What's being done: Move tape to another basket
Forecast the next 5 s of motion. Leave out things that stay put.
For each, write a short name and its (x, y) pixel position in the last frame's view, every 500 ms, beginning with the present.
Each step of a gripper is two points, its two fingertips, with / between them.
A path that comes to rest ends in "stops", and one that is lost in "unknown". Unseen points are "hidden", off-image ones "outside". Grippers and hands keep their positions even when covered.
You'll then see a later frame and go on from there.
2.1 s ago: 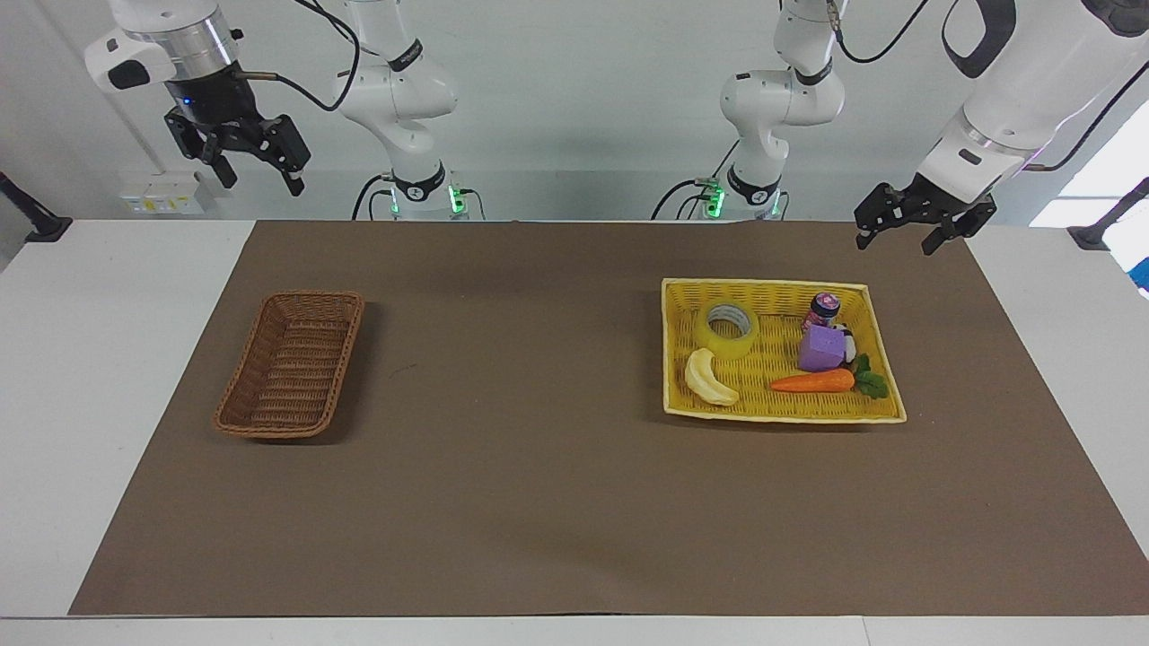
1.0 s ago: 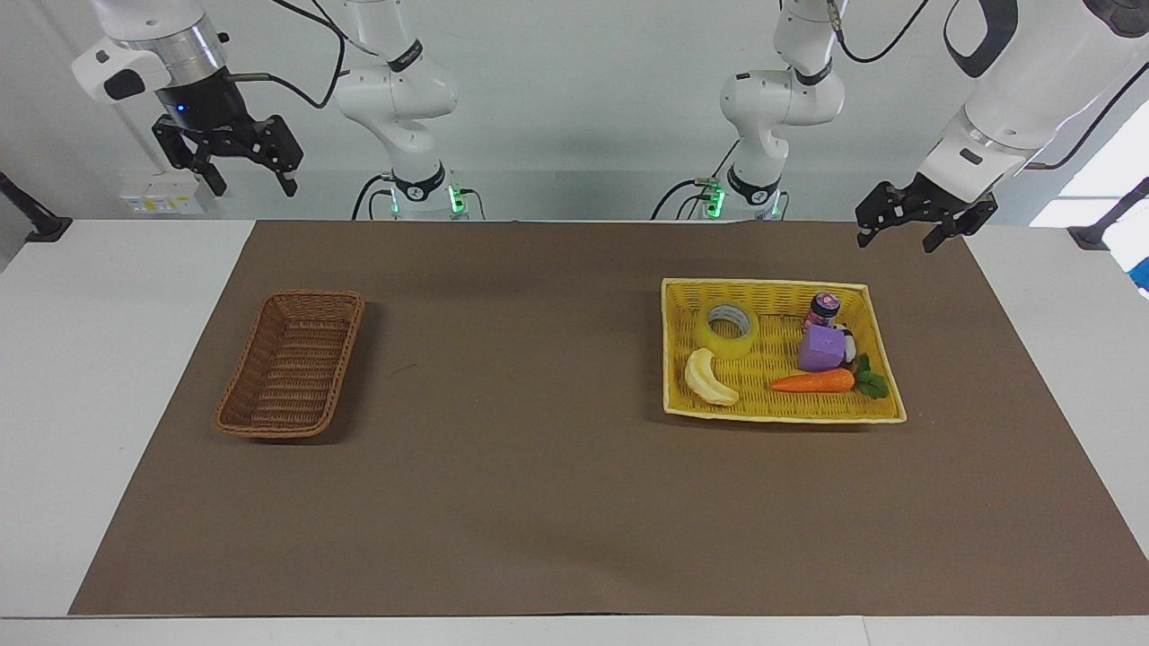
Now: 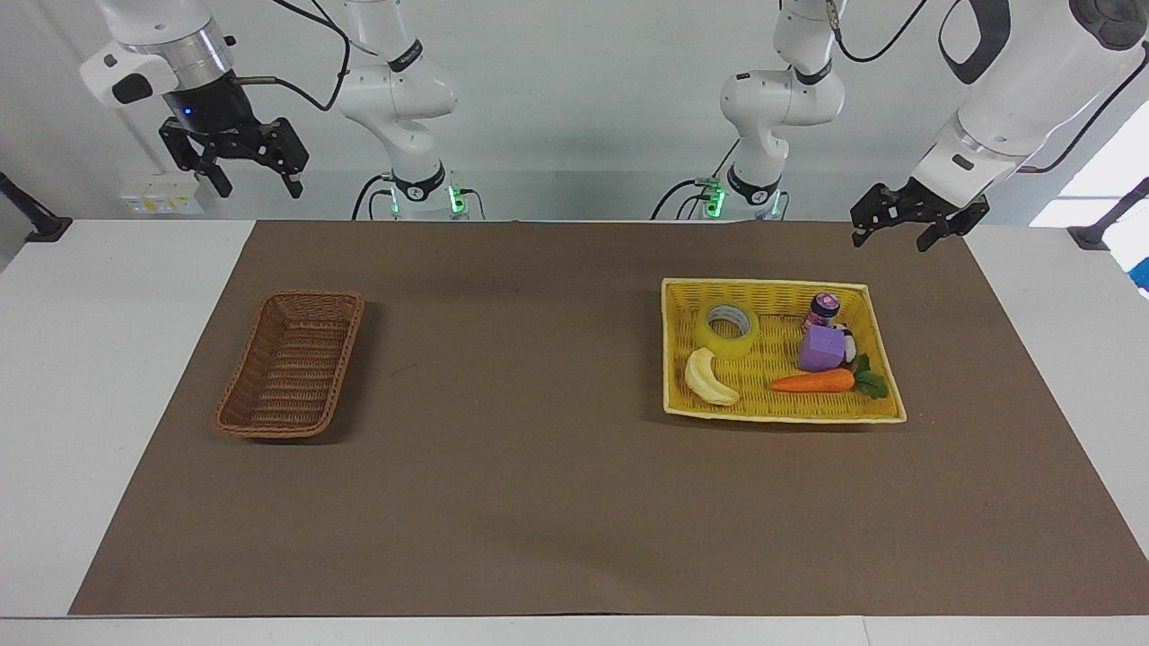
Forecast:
yellow tape roll: (727, 328) (727, 328) (727, 328) (727, 328) (728, 328) (741, 323) (766, 308) (747, 291) (670, 282) (633, 274) (565, 252)
robot's left gripper: (856, 241)/(914, 245) (829, 271)/(881, 266) (775, 303)/(819, 299) (740, 321)/(781, 318) (738, 332)/(755, 330) (751, 330)/(761, 329) (783, 309)/(793, 308) (780, 298)/(790, 297) (696, 291)/(707, 290) (614, 272)/(625, 272) (574, 258)/(585, 259)
robot's right gripper: (229, 193)/(296, 194) (229, 193)/(296, 194) (229, 193)/(296, 194) (229, 193)/(296, 194) (229, 193)/(296, 194) (229, 193)/(296, 194) (230, 193)/(296, 194) (297, 212)/(356, 201) (431, 247)/(486, 228) (487, 287)/(532, 271) (504, 291)/(543, 269)

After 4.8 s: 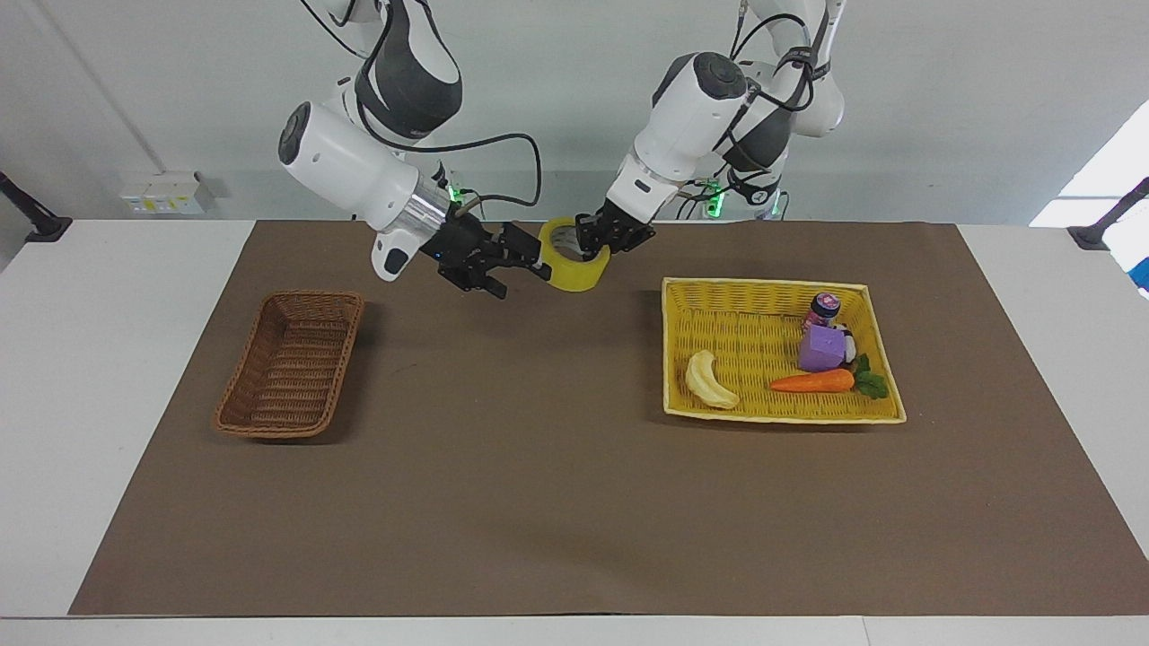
yellow tape roll: (573, 255) (557, 248) (536, 244) (523, 247) (505, 257) (454, 284) (373, 306) (283, 331) (260, 354) (269, 358) (280, 362)
robot's left gripper: (584, 261)/(595, 262) (570, 257)/(580, 258) (550, 252)/(561, 253) (541, 251)/(552, 252) (524, 242)/(554, 245) (574, 262)/(612, 256) (700, 306)/(737, 294) (796, 307)/(845, 308) (855, 267)/(915, 272) (870, 250)/(933, 253) (876, 251)/(938, 252)
robot's right gripper: (508, 294)/(549, 277) (497, 281)/(532, 253) (494, 266)/(525, 232) (506, 260)/(526, 238) (510, 258)/(517, 250) (469, 275)/(469, 275) (362, 307)/(362, 307) (306, 326)/(306, 326) (279, 348)/(279, 348) (284, 351)/(293, 349) (281, 356)/(303, 350)

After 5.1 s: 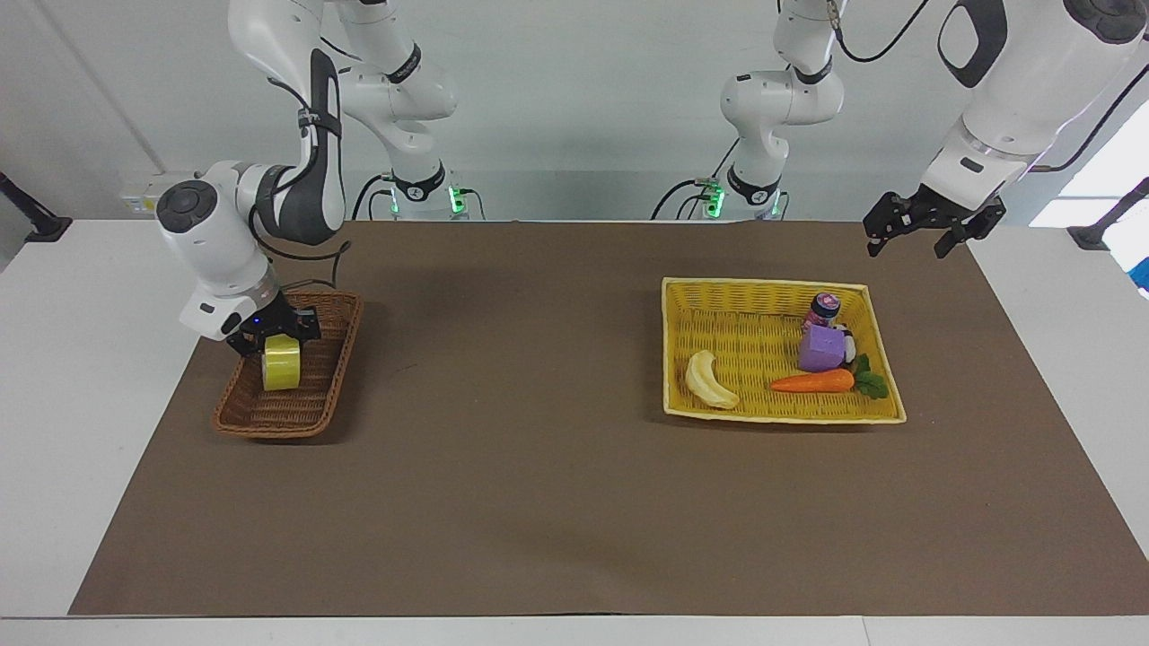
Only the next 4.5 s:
robot's left gripper: (876, 251)/(938, 251) (891, 223)/(956, 223) stops
robot's right gripper: (280, 356)/(306, 349) (272, 355)/(324, 343) (265, 350)/(320, 339) (262, 308)/(322, 304) (226, 220)/(293, 220) (204, 192)/(272, 193) (188, 184)/(257, 185) (205, 161)/(275, 161) (232, 168)/(302, 165) (226, 176)/(295, 175)

